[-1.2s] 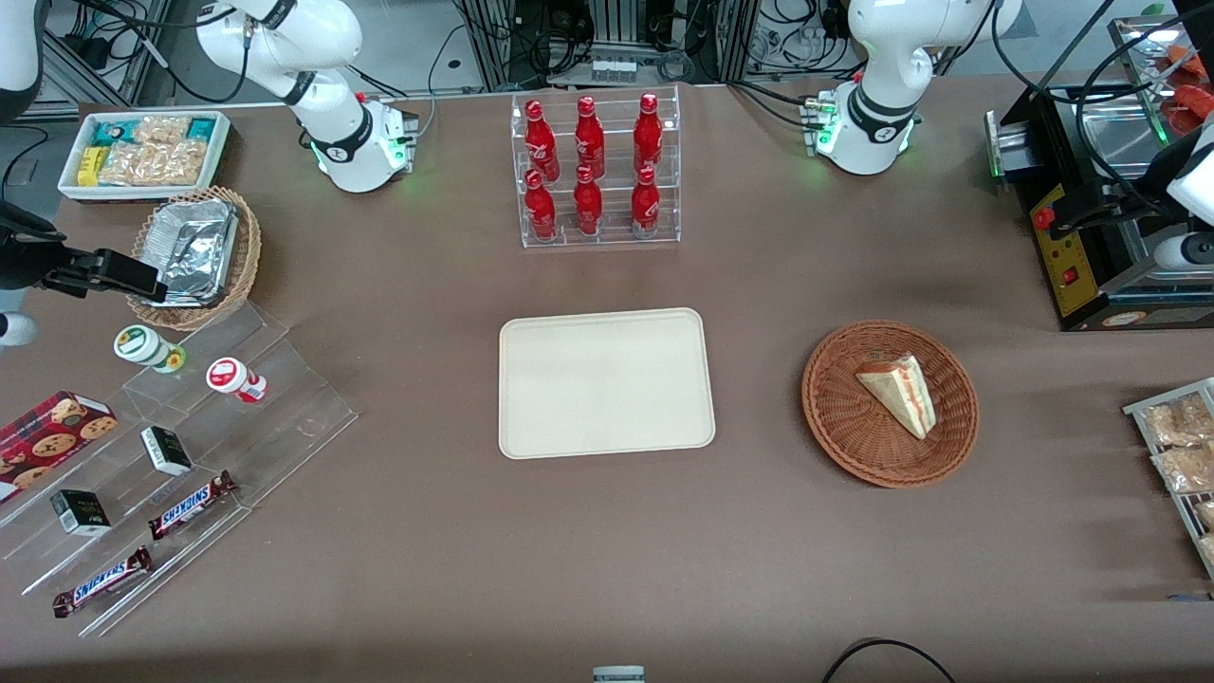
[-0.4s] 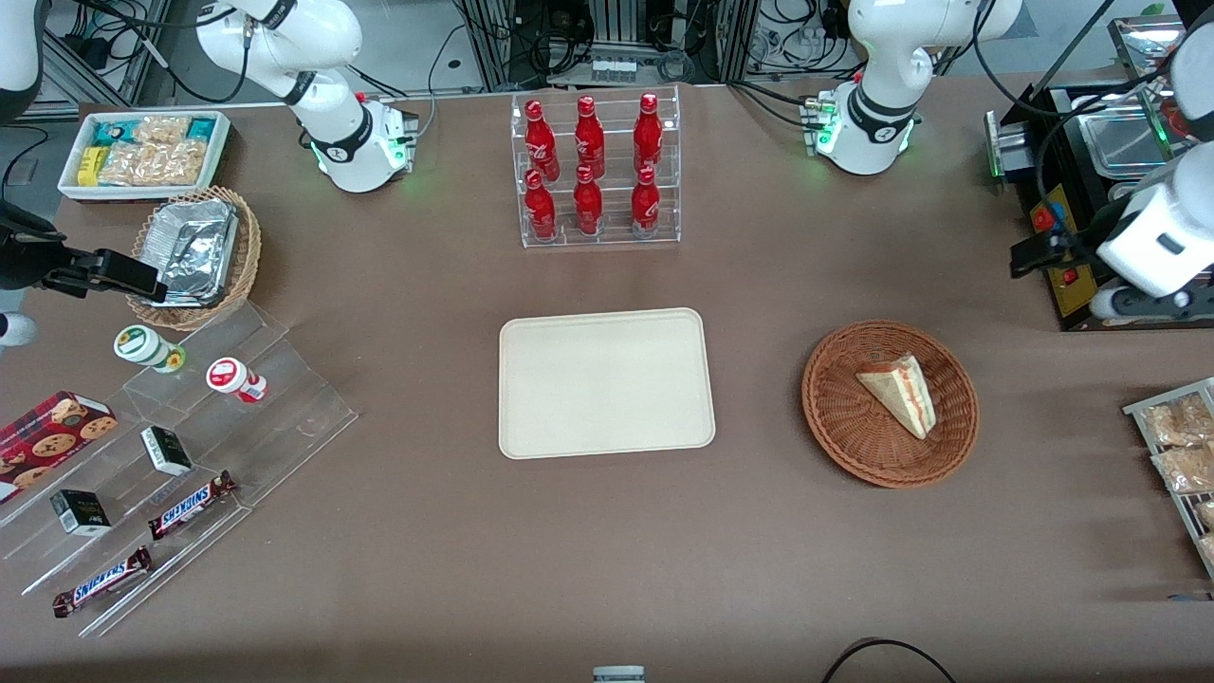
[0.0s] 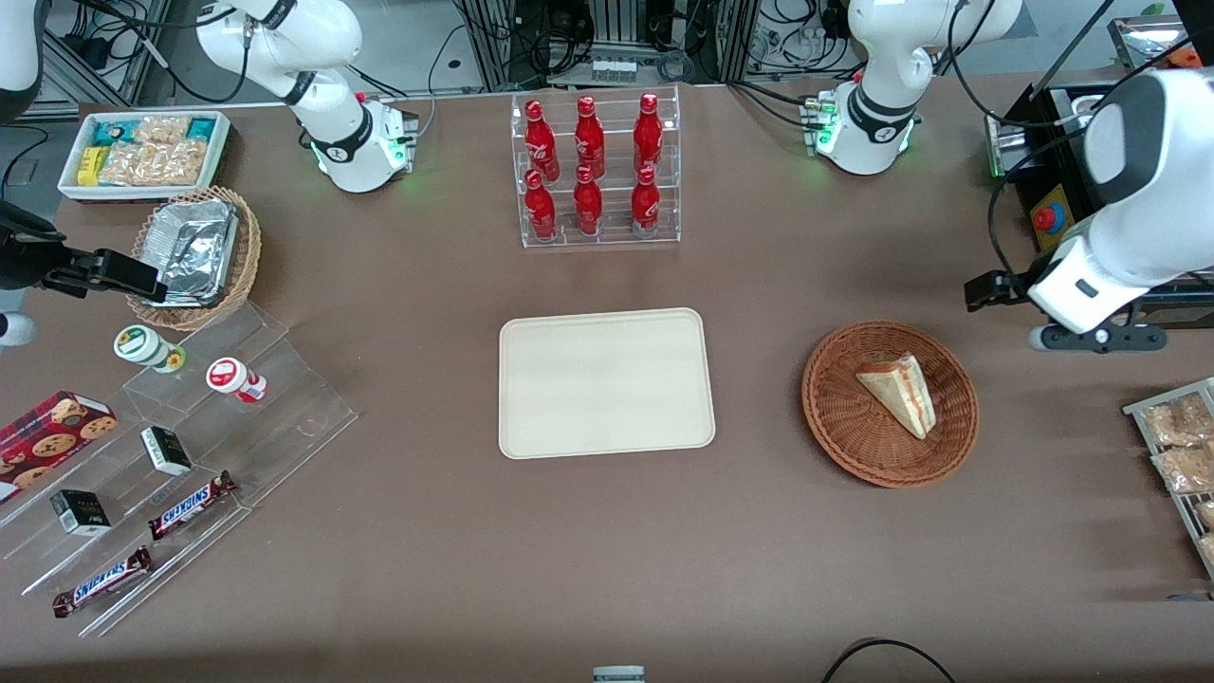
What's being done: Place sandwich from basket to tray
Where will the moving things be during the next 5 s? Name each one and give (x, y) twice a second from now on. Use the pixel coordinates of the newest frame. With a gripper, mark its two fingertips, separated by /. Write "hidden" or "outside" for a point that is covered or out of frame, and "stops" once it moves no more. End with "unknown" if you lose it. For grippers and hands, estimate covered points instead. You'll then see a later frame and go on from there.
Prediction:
triangular sandwich: (901, 393) (901, 393) (901, 393) (901, 393) (901, 393) (901, 393) (901, 393) (881, 385) (814, 376) (719, 374) (649, 378)
gripper: (973, 305)/(1040, 305) (941, 335)/(1001, 333) (913, 356)/(966, 339) (898, 385)/(939, 355) (890, 387)/(929, 356) (884, 394)/(921, 363) (890, 388)/(907, 372) (880, 372)/(890, 365) (816, 361)/(824, 357) (715, 347)/(724, 346) (646, 353)/(654, 352)

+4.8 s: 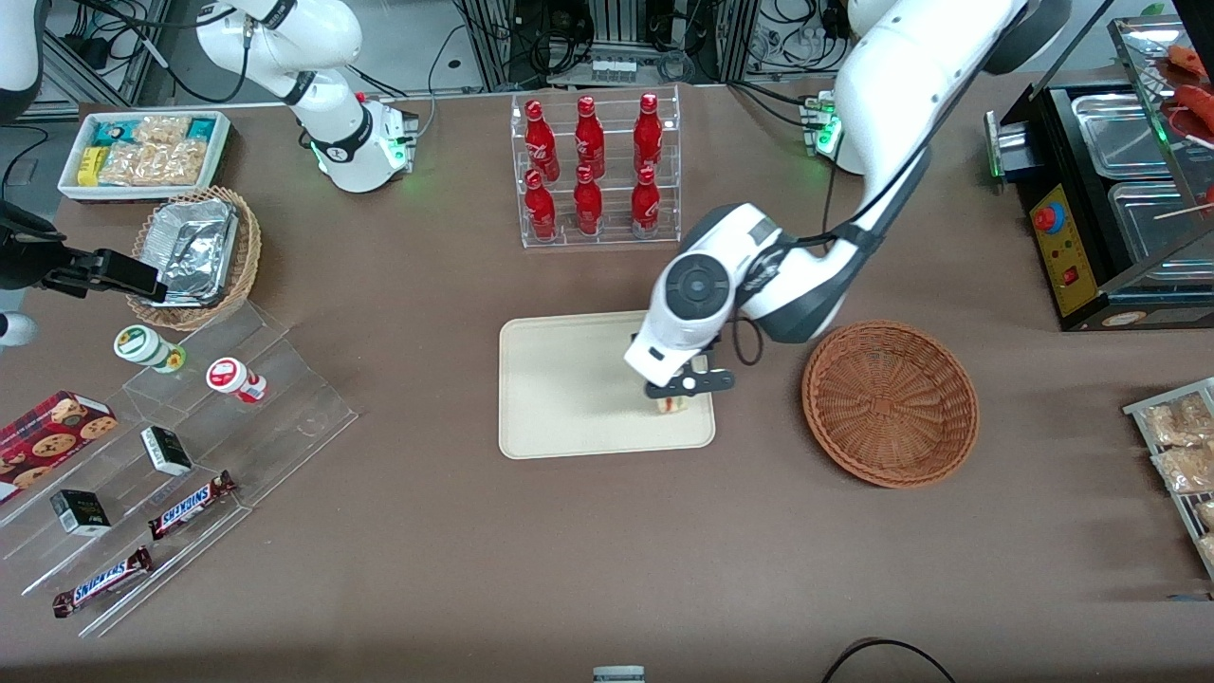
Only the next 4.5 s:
triangular sandwich: (666, 376) (624, 381) (610, 383) stops
gripper: (669, 350)/(677, 348) (620, 360)/(628, 359) (607, 364)/(615, 363) (602, 365)/(613, 363) (584, 373)/(629, 363) (584, 366)/(637, 355) (614, 360)/(671, 344) (705, 372)/(766, 356) (792, 381)/(856, 368) (885, 340)/(952, 337)

